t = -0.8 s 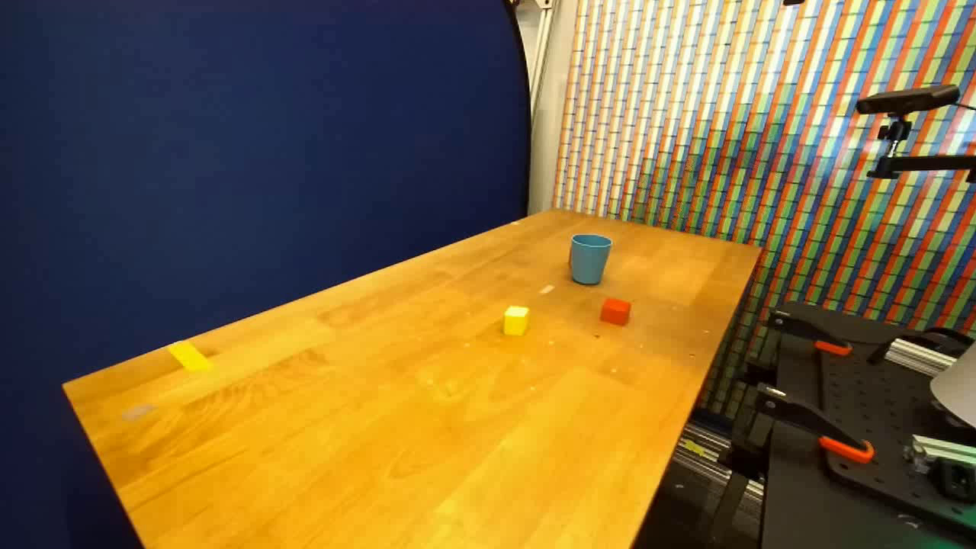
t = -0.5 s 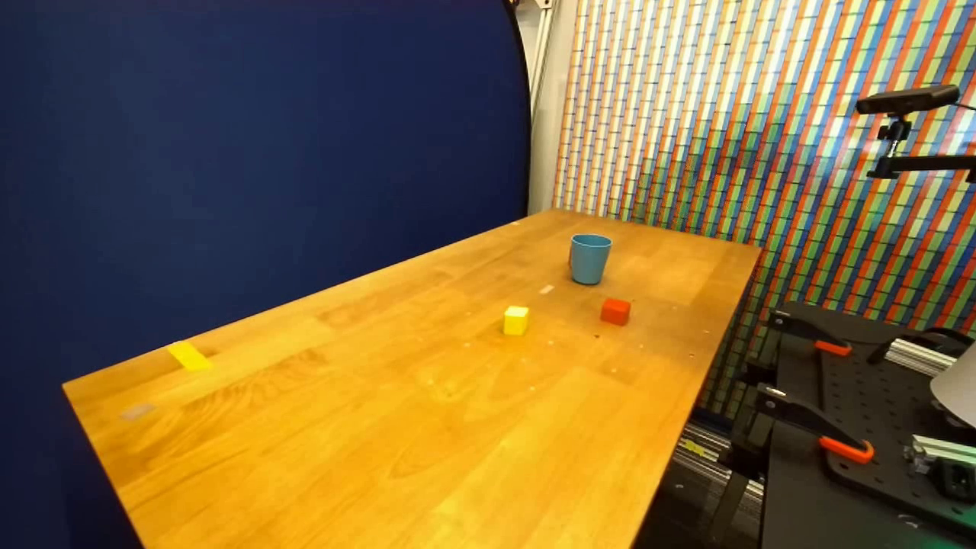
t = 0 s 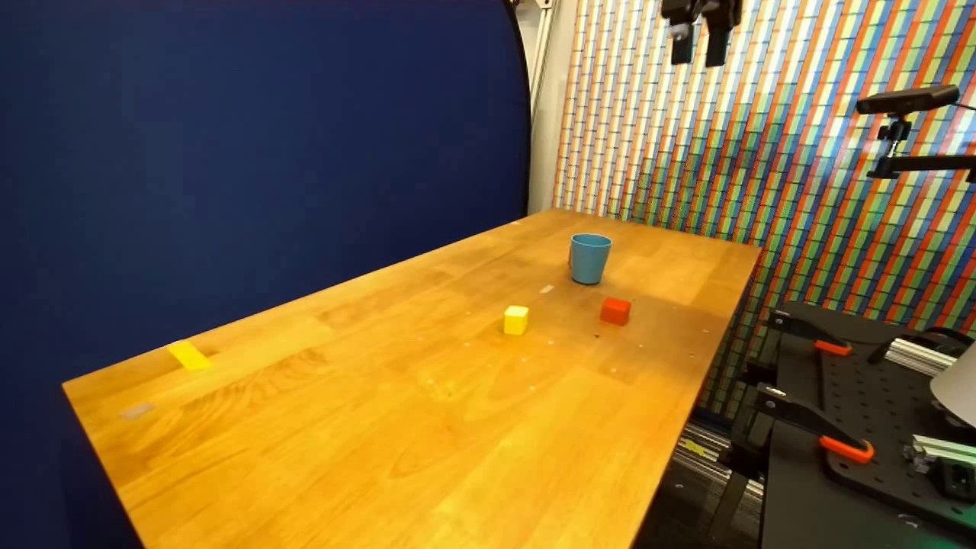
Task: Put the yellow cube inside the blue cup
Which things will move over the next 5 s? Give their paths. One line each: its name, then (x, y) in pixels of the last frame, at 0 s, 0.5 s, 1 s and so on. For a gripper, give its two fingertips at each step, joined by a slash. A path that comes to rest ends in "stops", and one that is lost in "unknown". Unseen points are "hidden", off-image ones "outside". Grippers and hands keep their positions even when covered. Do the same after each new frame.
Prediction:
yellow cube: (515, 320) (515, 320) (515, 320) (515, 320) (515, 320) (517, 320) (530, 300) (559, 258) (587, 222) (601, 217) (605, 215)
gripper: (715, 65)/(684, 64) (613, 172)/(576, 183) (580, 246)/(540, 264) (578, 278)/(539, 299) (543, 298)/(505, 318) (526, 321)/(507, 331) (535, 308)/(515, 316) (576, 248)/(554, 254) (599, 226)/(577, 230) (612, 218)/(590, 222) (619, 215)/(588, 221)

